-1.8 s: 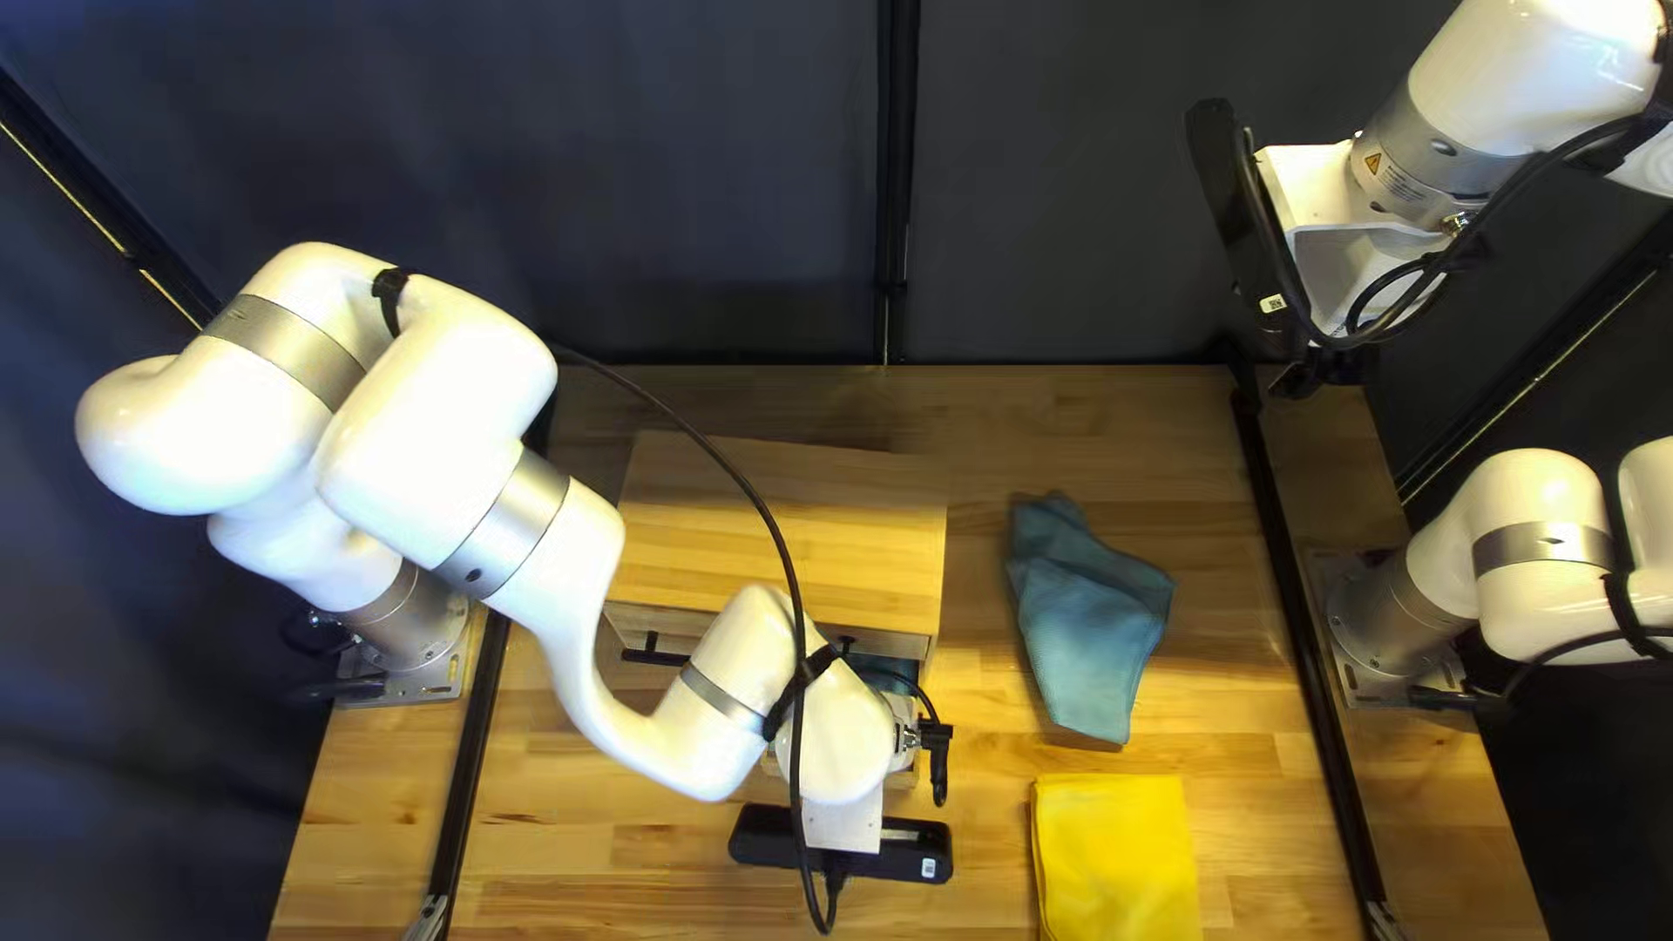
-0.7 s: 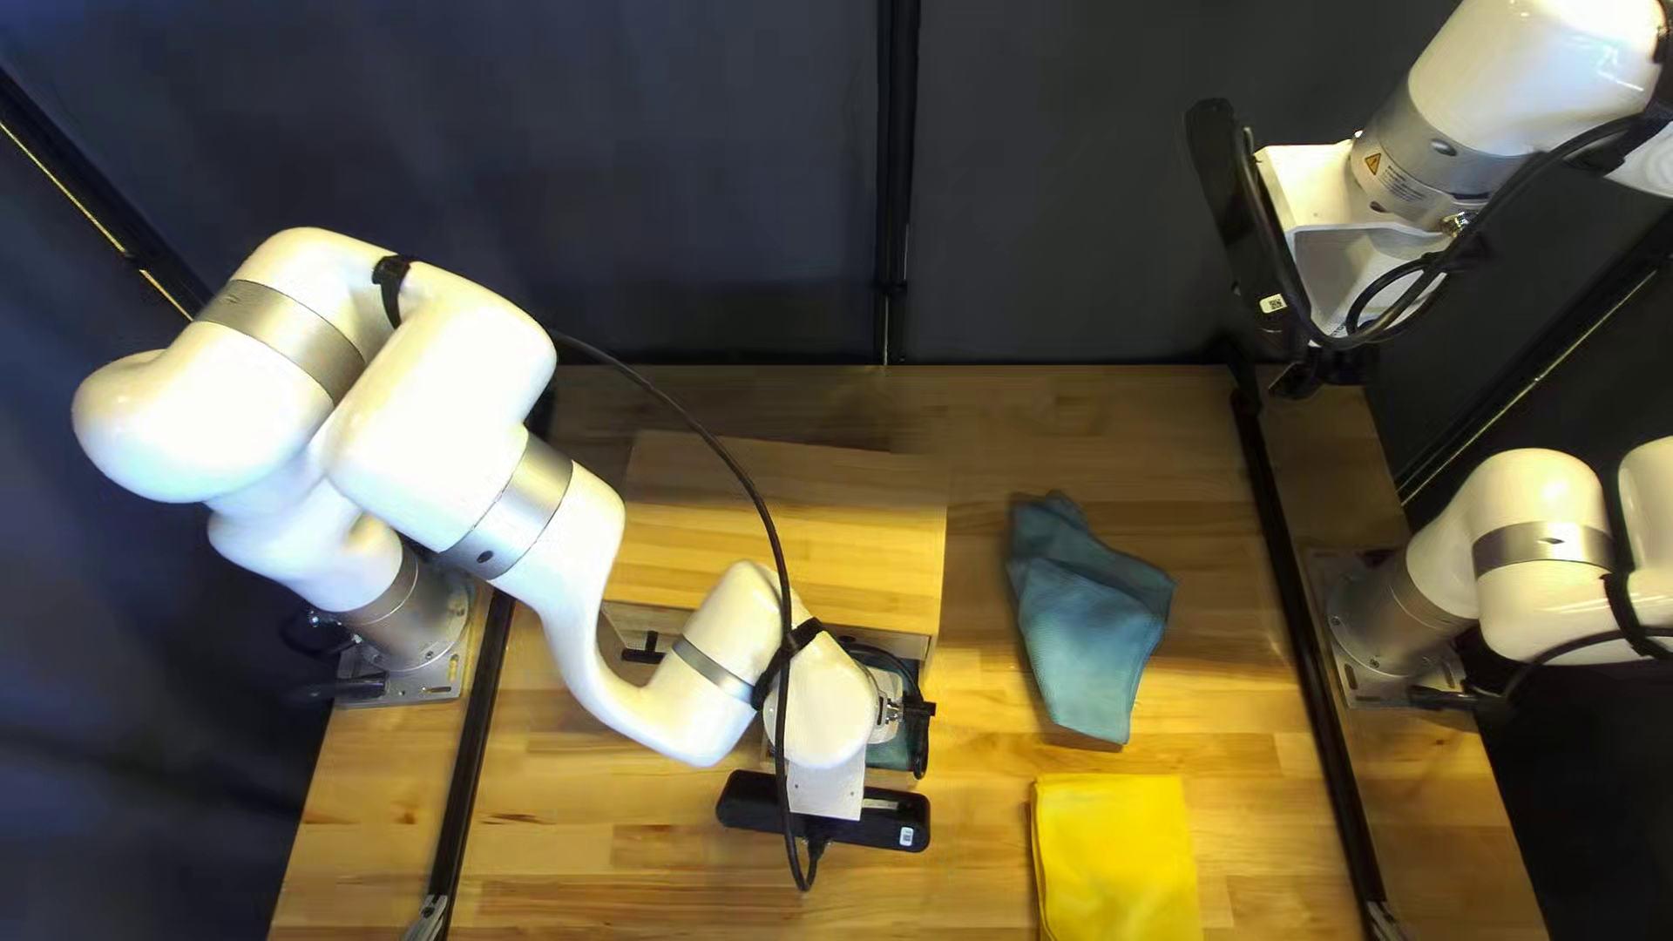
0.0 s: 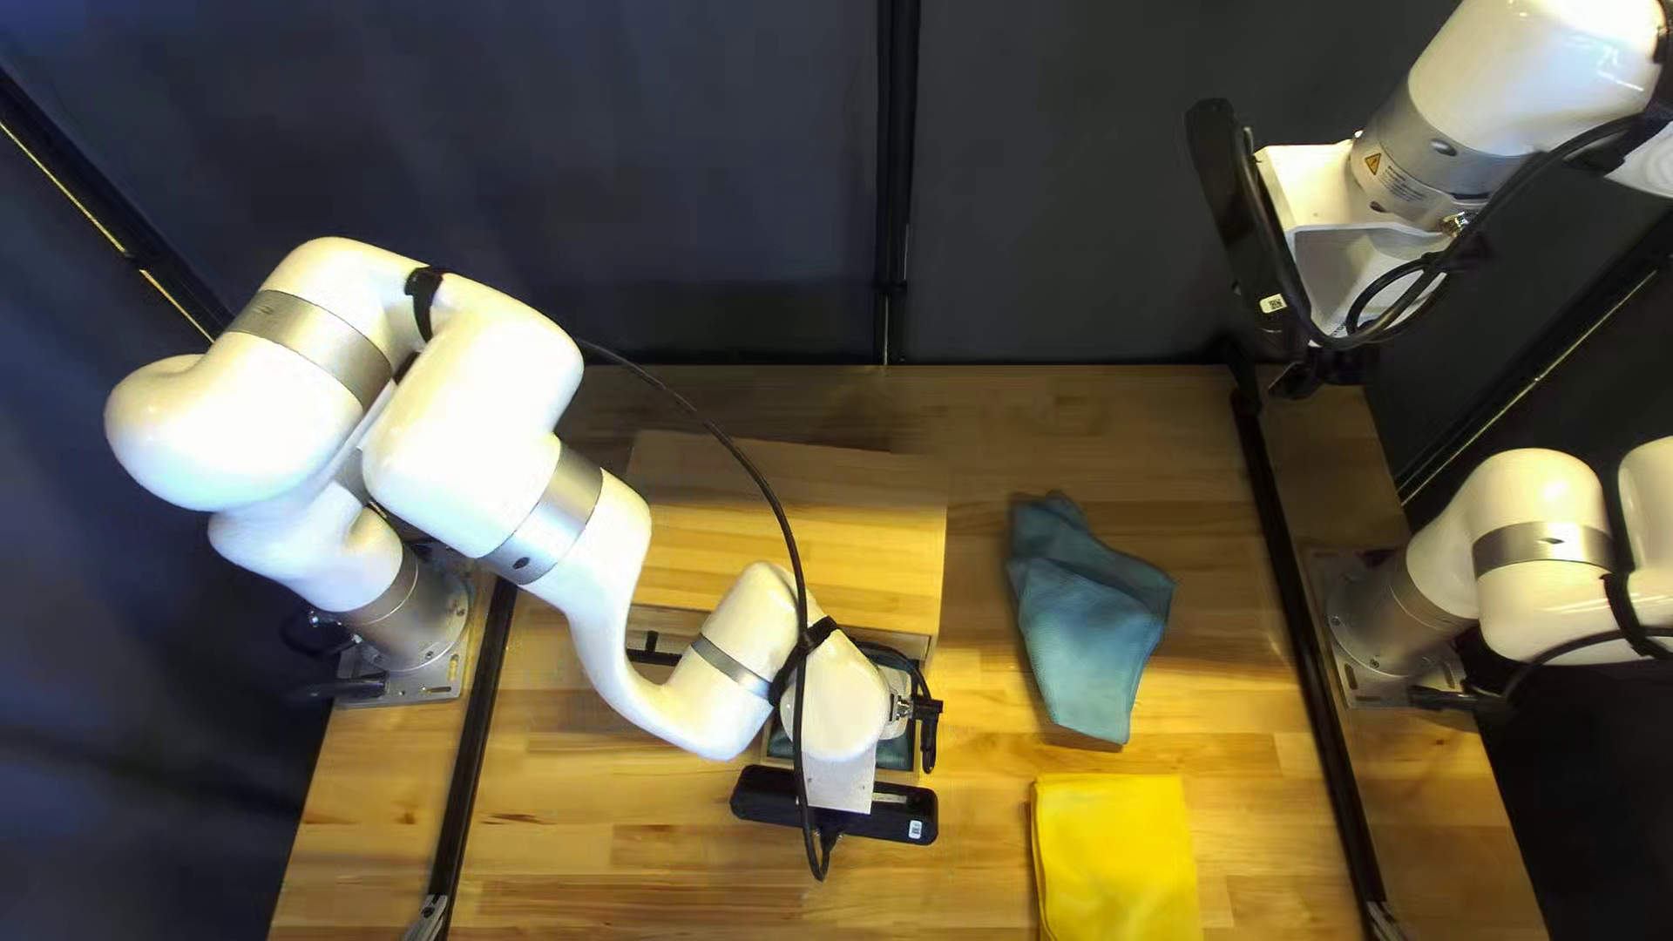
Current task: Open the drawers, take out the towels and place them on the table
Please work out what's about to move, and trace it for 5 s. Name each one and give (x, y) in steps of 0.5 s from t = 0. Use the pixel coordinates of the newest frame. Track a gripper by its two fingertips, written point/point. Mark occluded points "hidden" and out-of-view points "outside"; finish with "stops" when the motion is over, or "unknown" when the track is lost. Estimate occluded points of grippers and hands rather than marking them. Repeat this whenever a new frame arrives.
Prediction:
blue towel: (844, 708) (844, 708) (846, 707) (856, 702) (897, 691) (954, 668) (991, 644) (1031, 616) (1069, 589) (1094, 571) (1095, 582)
left gripper: (810, 690)/(889, 700) (838, 697)/(868, 702) (841, 696)/(860, 699) (848, 693)/(867, 695) (893, 701)/(911, 703) (955, 692)/(973, 694) (987, 666)/(1006, 669) (1021, 639)/(1039, 643) (1059, 613)/(1077, 617) (1091, 589)/(1110, 592) (1095, 594)/(1114, 596)

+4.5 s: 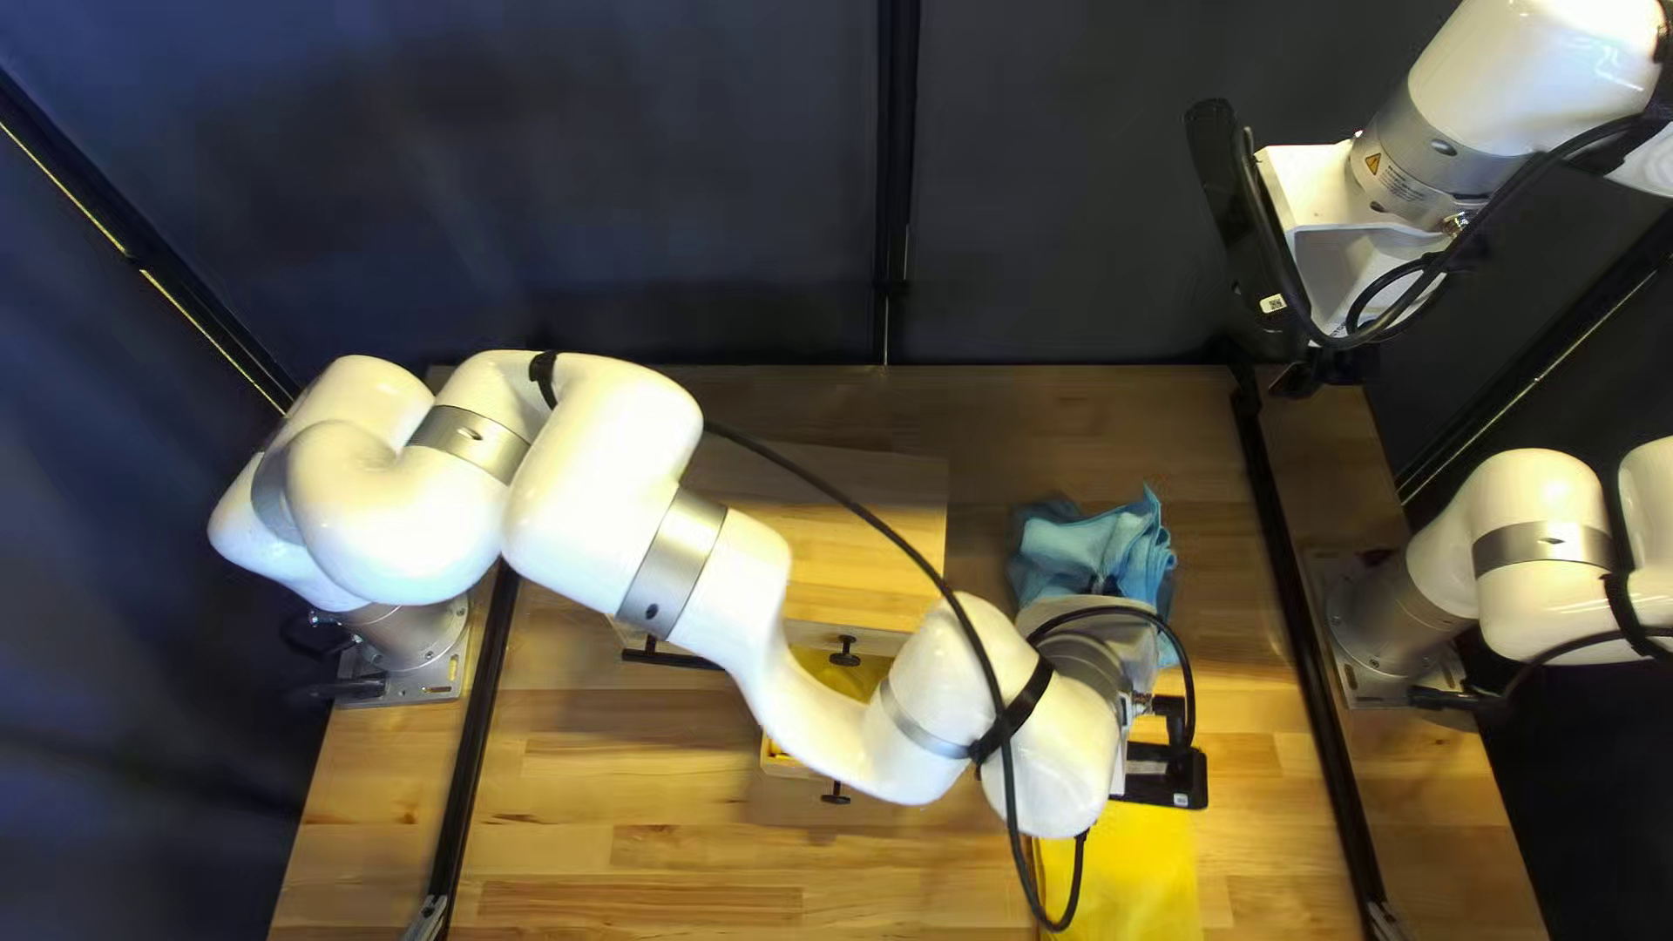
blue towel: (1095, 570) (1095, 583) (1095, 597) (1098, 623) (1098, 651) stops
left gripper: (1093, 588)/(1111, 591) (1095, 594)/(1114, 596) (1097, 601)/(1118, 603) (1069, 611)/(1143, 614) (1013, 624)/(1113, 629) (909, 637)/(1010, 643) (804, 650)/(908, 656) (780, 670)/(884, 677) (781, 693)/(884, 700) (782, 700)/(882, 708) (786, 710)/(883, 718)

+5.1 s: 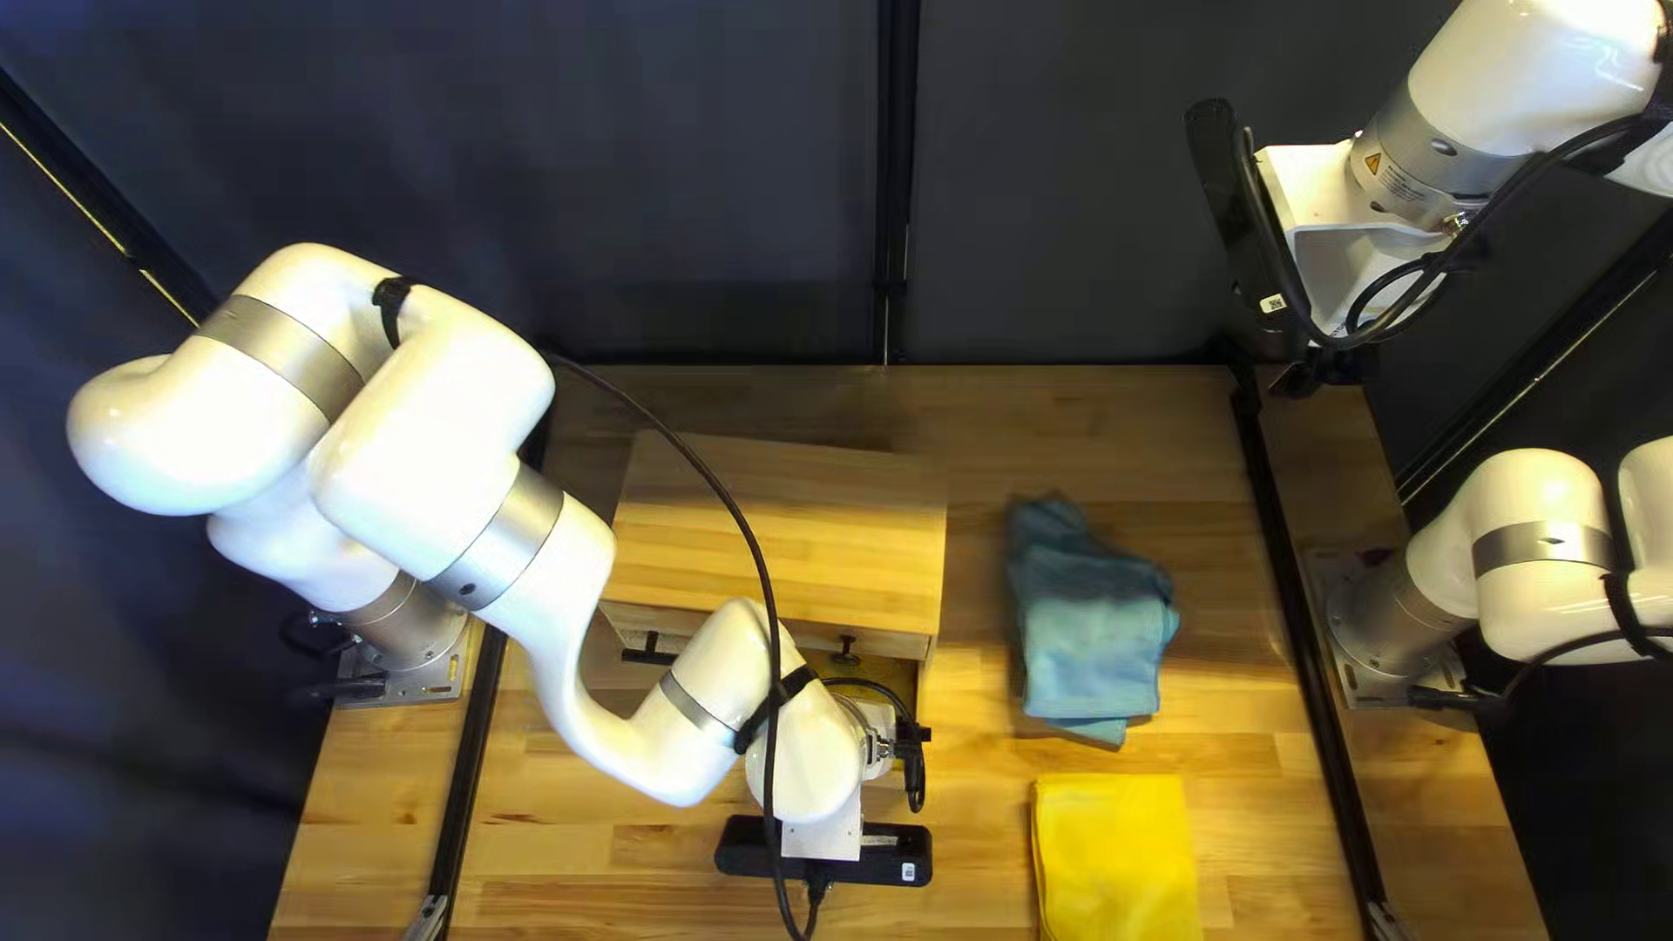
left gripper: (787, 714)/(884, 721) (788, 709)/(884, 716) (789, 705)/(884, 711) (791, 703)/(884, 708) (795, 702)/(883, 708) (813, 697)/(877, 702) (830, 697)/(858, 700) (831, 708)/(849, 710) (829, 715)/(848, 717) (834, 712)/(852, 715) (856, 720)/(875, 723)

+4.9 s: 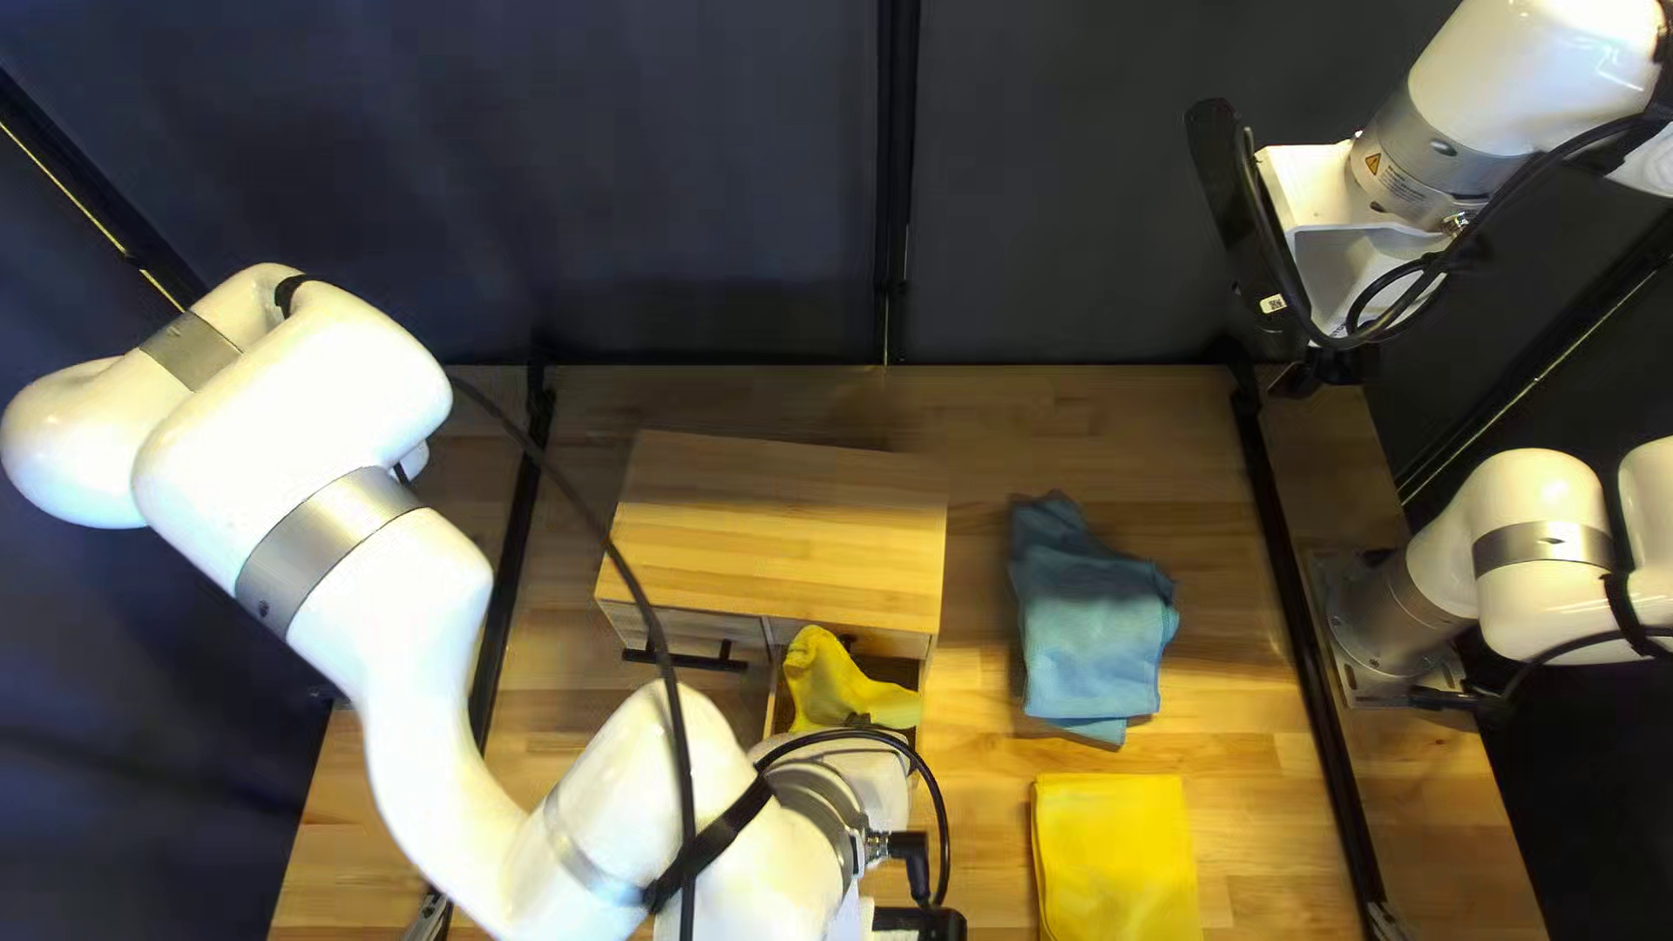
yellow towel: (847, 714) (888, 722) (938, 749) (996, 778) (1059, 784) (1080, 758) (1052, 735) (1034, 714) (1052, 704) (1042, 708) (1035, 718)
left gripper: (850, 721)/(868, 724) (891, 713)/(909, 715) (939, 737)/(958, 741) (999, 767)/(1018, 772) (1069, 767)/(1088, 773) (1092, 734)/(1110, 739) (1060, 702)/(1079, 707) (1036, 674)/(1054, 680) (1040, 662)/(1055, 670) (1033, 668)/(1048, 676) (1022, 675)/(1033, 685)

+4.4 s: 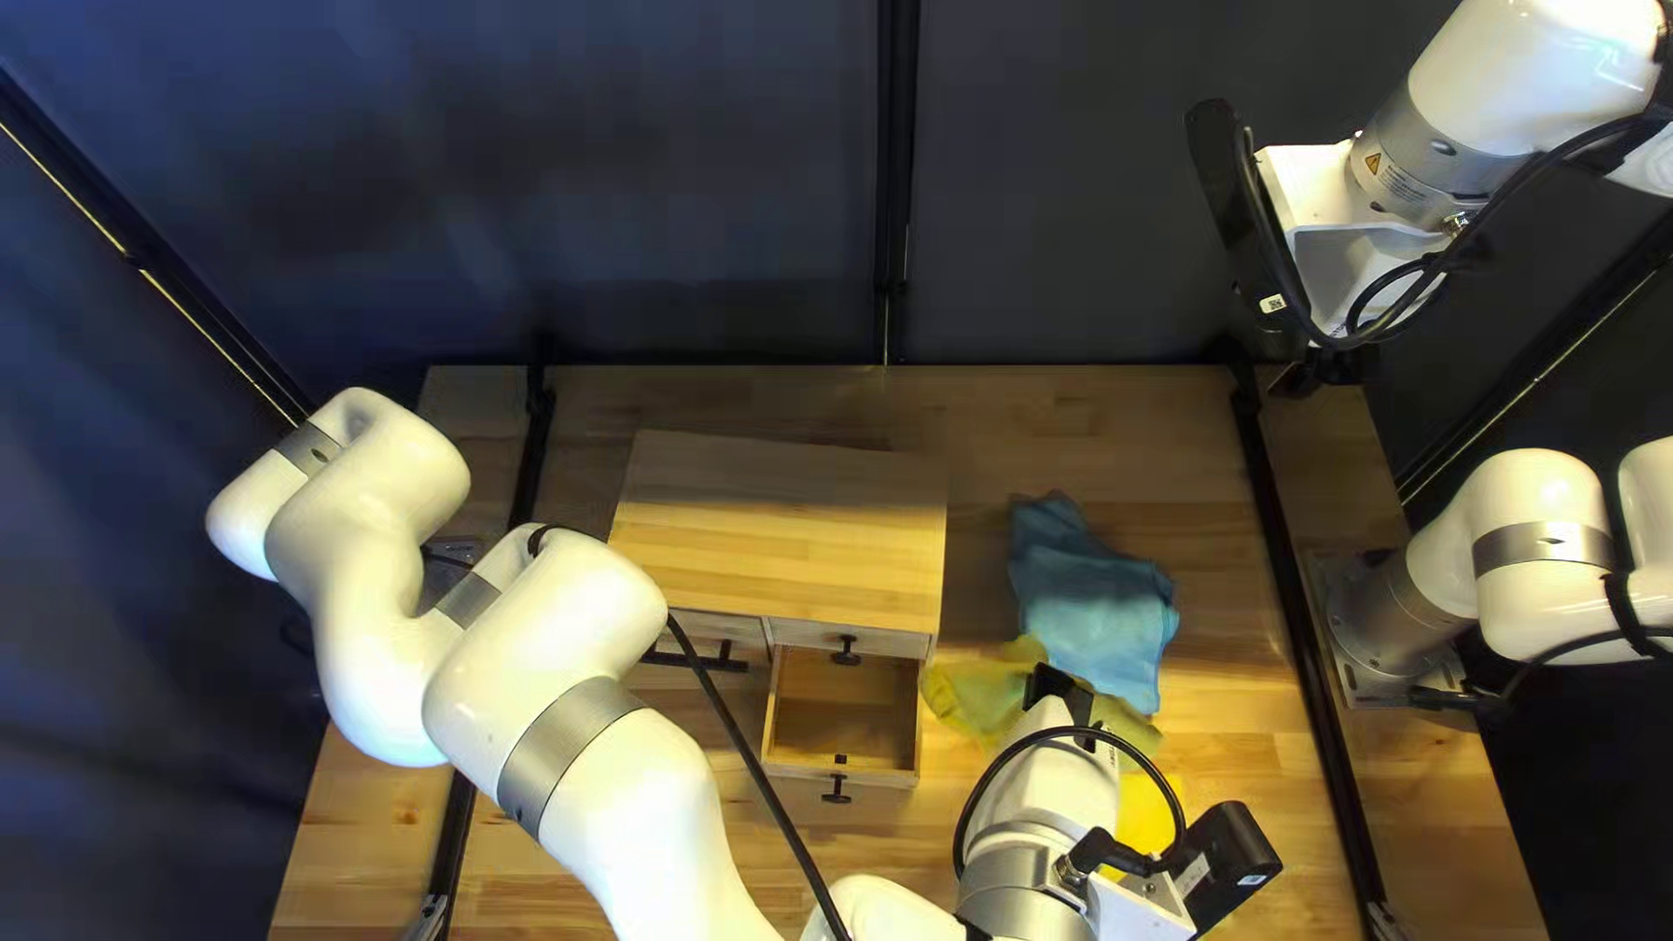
yellow towel: (1043, 706) (1036, 716) (1029, 726) (1022, 737) (1036, 738) (1050, 739) (1062, 762) (1072, 792) (1070, 817) (1065, 837) (1062, 843)
left gripper: (1035, 667)/(1051, 674) (1024, 673)/(1036, 683) (1013, 680)/(1022, 692) (1002, 687)/(1007, 700) (1011, 694)/(1012, 707) (1022, 701)/(1018, 714) (1034, 730)/(1028, 743) (1047, 766)/(1038, 781) (1062, 798)/(1036, 848) (1048, 801)/(1031, 882) (977, 734)/(983, 828)

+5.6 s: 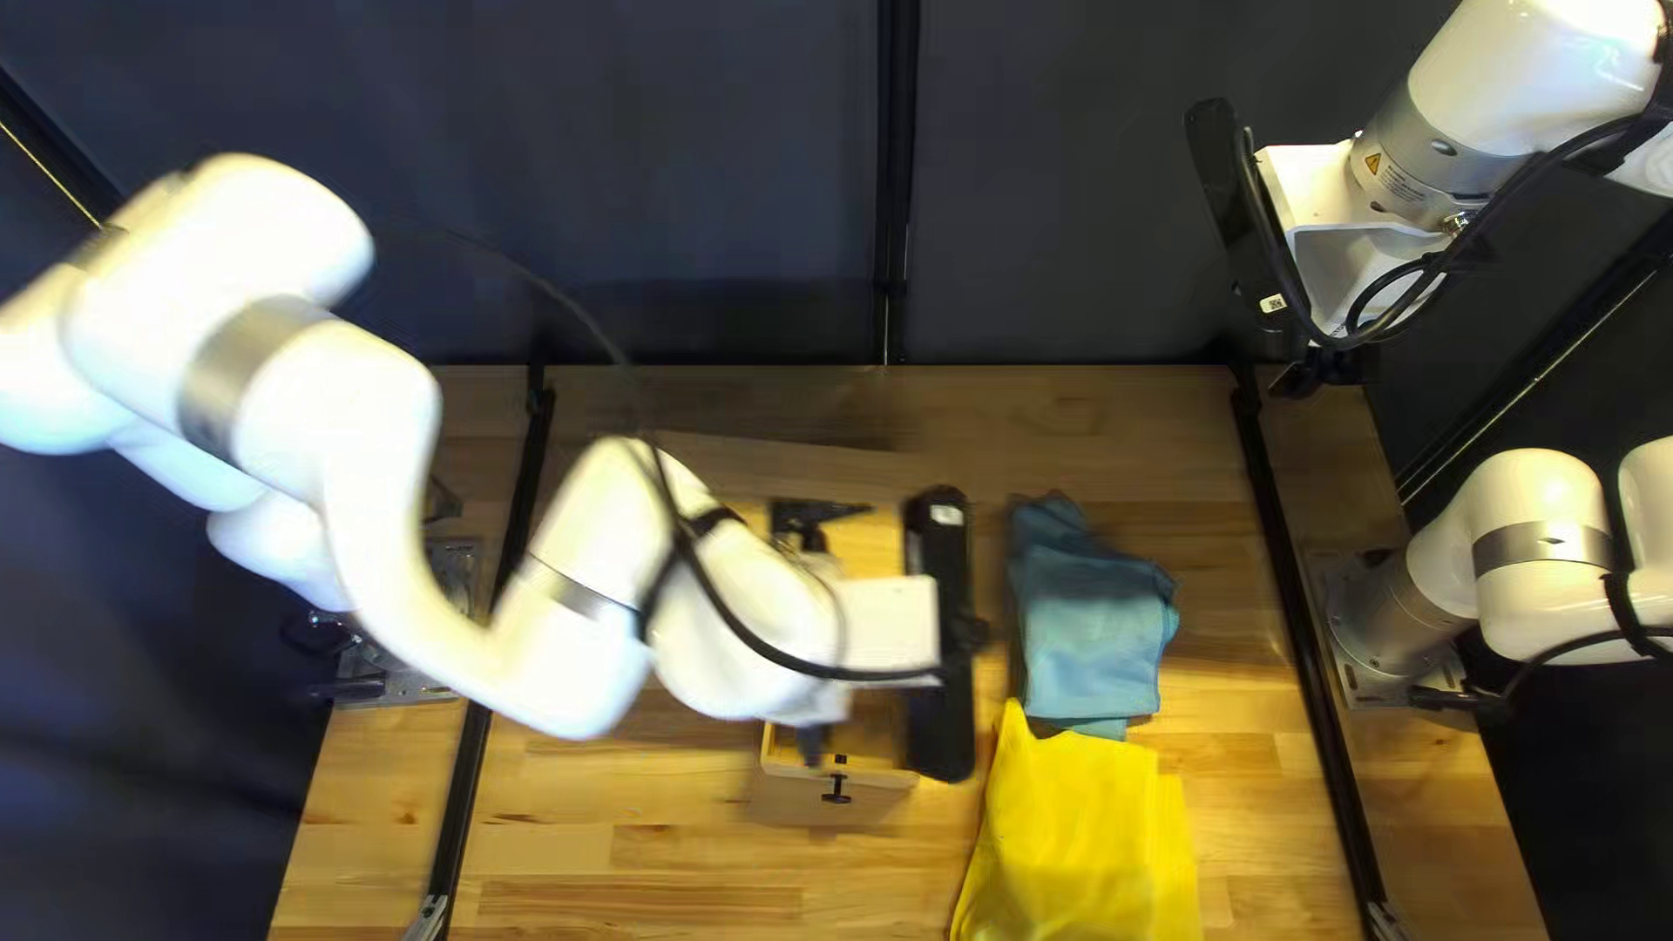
small wooden drawer: (842, 716) (842, 716) (842, 716) (842, 716) (842, 715) (842, 714) (842, 711) (842, 695) (845, 674) (847, 658) (847, 657)
left gripper: (805, 562)/(813, 672) (765, 627)/(766, 734) (724, 693)/(719, 797) (731, 756)/(719, 852) (756, 760)/(740, 849) (787, 749)/(767, 832) (815, 738)/(792, 816) (821, 718)/(798, 796) (826, 689)/(803, 767) (823, 670)/(800, 749) (809, 672)/(790, 755)

